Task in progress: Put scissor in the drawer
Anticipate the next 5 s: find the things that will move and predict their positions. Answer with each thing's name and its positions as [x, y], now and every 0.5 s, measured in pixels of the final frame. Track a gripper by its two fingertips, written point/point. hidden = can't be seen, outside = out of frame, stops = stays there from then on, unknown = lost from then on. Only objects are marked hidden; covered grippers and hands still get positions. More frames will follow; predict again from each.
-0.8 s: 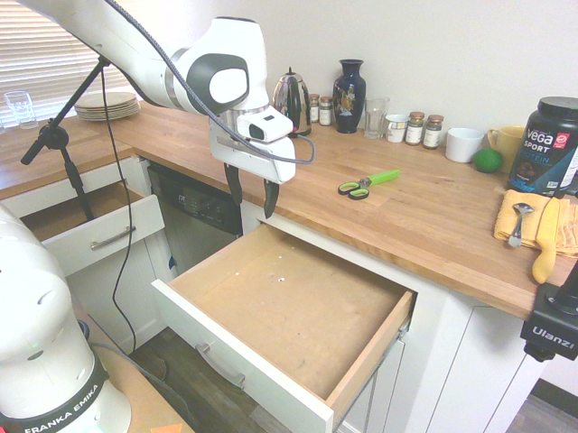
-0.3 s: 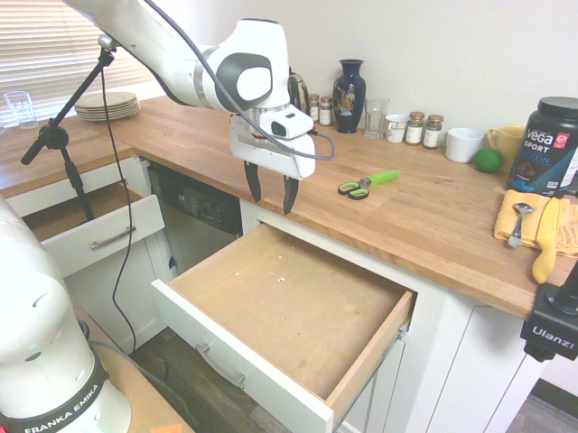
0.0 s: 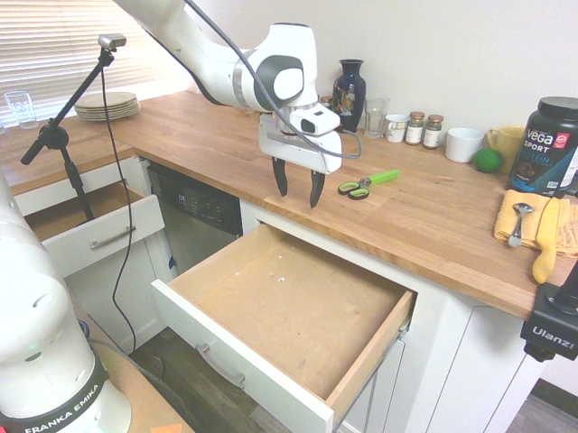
green and black scissors: [368, 183] [368, 183] [368, 183] [368, 183] [368, 183] [368, 183] [367, 183] [366, 183] [366, 172] [341, 175] [311, 182]
gripper: [313, 205]/[286, 194] [349, 187]/[324, 177] [370, 182]/[345, 173] [376, 184]/[352, 176] [375, 186]/[351, 177] [373, 186]/[350, 177] [368, 184]/[353, 178] [363, 182]/[359, 180] [363, 171]/[359, 169] [351, 153]/[347, 151] [314, 155]/[308, 153]

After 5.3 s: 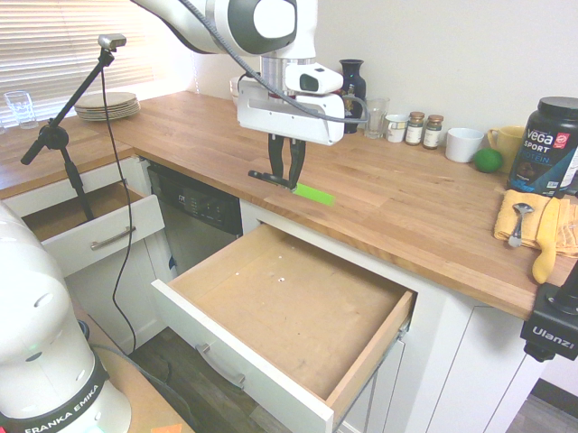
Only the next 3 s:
green and black scissors: [293, 187] [284, 240] [284, 291] [285, 314] [286, 323] stops
gripper: [293, 183]/[287, 181] [283, 236]/[277, 234] [284, 284]/[279, 281] [283, 312]/[278, 310] [284, 318]/[279, 315] stops

